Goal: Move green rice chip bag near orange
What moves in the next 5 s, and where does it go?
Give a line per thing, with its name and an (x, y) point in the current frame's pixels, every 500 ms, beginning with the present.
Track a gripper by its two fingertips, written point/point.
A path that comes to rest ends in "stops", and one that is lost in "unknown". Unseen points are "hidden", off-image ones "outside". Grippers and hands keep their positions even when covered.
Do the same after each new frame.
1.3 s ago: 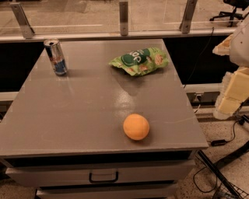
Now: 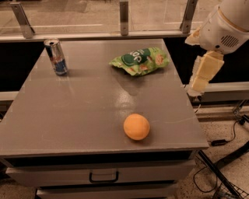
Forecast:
green rice chip bag: (139, 61) (139, 61) (139, 61) (139, 61) (139, 61) (139, 62) (139, 66) (133, 70) (126, 76) (119, 81) (112, 87)
robot gripper: (193, 94)/(186, 42) (174, 86)/(170, 41) (163, 79)/(161, 41) (158, 77)/(156, 42) (153, 75)/(152, 42) (151, 71)/(150, 50) (151, 69)/(150, 59) (148, 71)/(147, 64) (143, 76)/(141, 69) (137, 82)/(135, 74) (130, 87)/(129, 79)

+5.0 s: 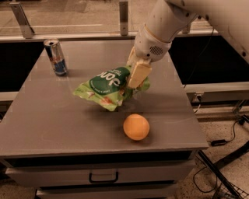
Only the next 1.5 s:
green rice chip bag: (112, 87) (109, 93) (109, 98) (109, 101)
robot gripper: (130, 87)/(129, 79) (127, 92)/(125, 84) (128, 99)/(123, 72) (131, 104)/(122, 58)

